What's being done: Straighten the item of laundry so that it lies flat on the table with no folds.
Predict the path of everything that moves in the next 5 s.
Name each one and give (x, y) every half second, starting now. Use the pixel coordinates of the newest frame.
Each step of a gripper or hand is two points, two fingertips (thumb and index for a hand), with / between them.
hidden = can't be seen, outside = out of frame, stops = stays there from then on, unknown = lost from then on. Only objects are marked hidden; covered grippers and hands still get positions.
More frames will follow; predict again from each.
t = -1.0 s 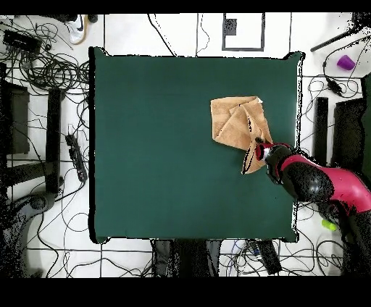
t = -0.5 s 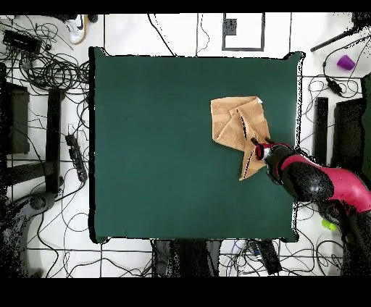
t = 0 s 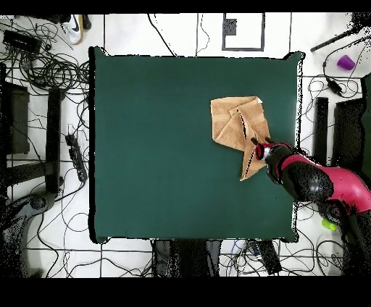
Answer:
gripper: (256, 137)/(266, 137) (256, 130)/(267, 130) (230, 92)/(243, 90) (194, 55)/(207, 52) (215, 53)/(228, 53) (246, 62)/(258, 63) (234, 64)/(246, 65) (215, 69)/(227, 68) (210, 85)/(222, 84) (218, 90)/(230, 89) (215, 92)/(227, 91)

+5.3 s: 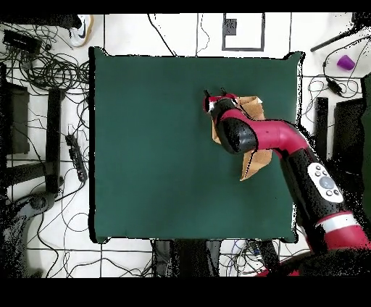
human hand: outside outside outside (30, 35)/(28, 41) (31, 31)/(27, 38) (32, 32)/(28, 41) (32, 32)/(27, 41) (29, 27)/(27, 34) (36, 23)/(32, 28) (57, 18)/(54, 22) outside
gripper: (209, 88)/(220, 87) (203, 87)/(213, 86) (212, 85)/(223, 85) (234, 79)/(246, 79) (238, 82)/(250, 82) (226, 97)/(238, 96) (223, 103)/(235, 102) (233, 102)/(244, 102) (223, 85)/(234, 85) (202, 65)/(214, 63) (213, 64)/(225, 63)

